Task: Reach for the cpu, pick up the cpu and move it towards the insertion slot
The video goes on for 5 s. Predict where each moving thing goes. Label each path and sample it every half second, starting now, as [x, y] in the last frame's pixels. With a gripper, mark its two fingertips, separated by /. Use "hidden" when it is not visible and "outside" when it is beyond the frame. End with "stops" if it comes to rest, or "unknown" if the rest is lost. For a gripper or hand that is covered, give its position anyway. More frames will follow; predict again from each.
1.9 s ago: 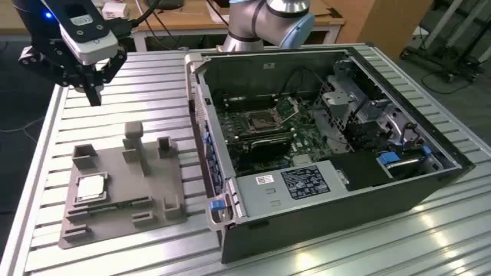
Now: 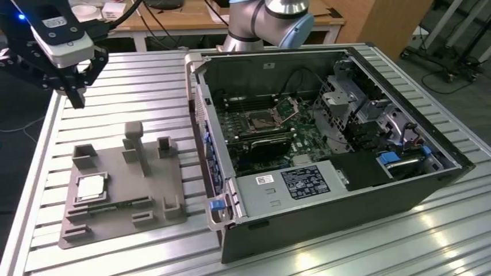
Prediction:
gripper: [81, 102]/[81, 102] [76, 107]/[75, 107] [66, 112]/[66, 112] [70, 112]/[62, 113] [78, 112]/[54, 115] [83, 116]/[46, 120] [82, 120]/[34, 125] [79, 126]/[31, 132] [80, 132]/[32, 138] [81, 136]/[34, 142] [80, 140]/[33, 146]

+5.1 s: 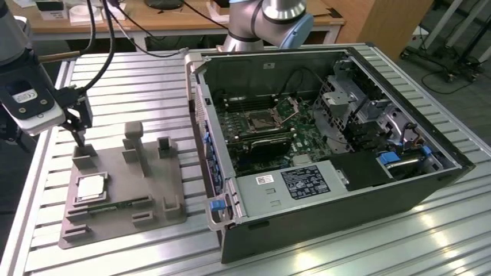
gripper: [80, 141]/[34, 147] [82, 144]/[37, 150] [84, 148]/[39, 155] [87, 152]/[43, 159] [87, 153]/[43, 159] stops

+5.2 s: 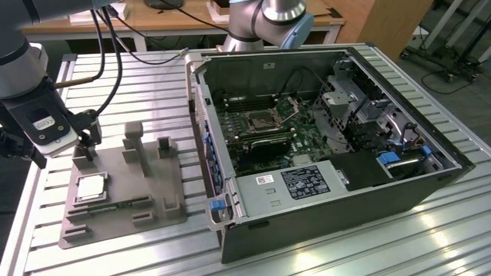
gripper: [90, 156]/[46, 162] [91, 159]/[49, 166] [95, 162]/[53, 169] [99, 165]/[58, 171] [102, 170]/[61, 177] [102, 171]/[61, 178] [102, 172]/[61, 178] [102, 172]/[61, 178] [104, 174]/[64, 180] [107, 176]/[67, 182] [108, 178]/[69, 185]

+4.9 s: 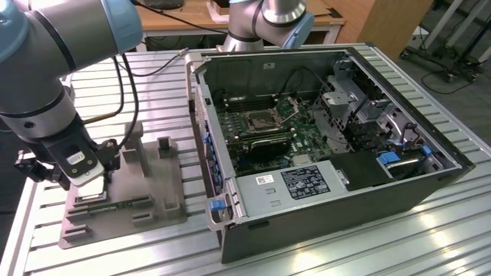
gripper: [107, 178]/[69, 184] [107, 180]/[69, 187] [109, 182]/[71, 189] [109, 183]/[72, 189] [107, 184]/[75, 189] stops

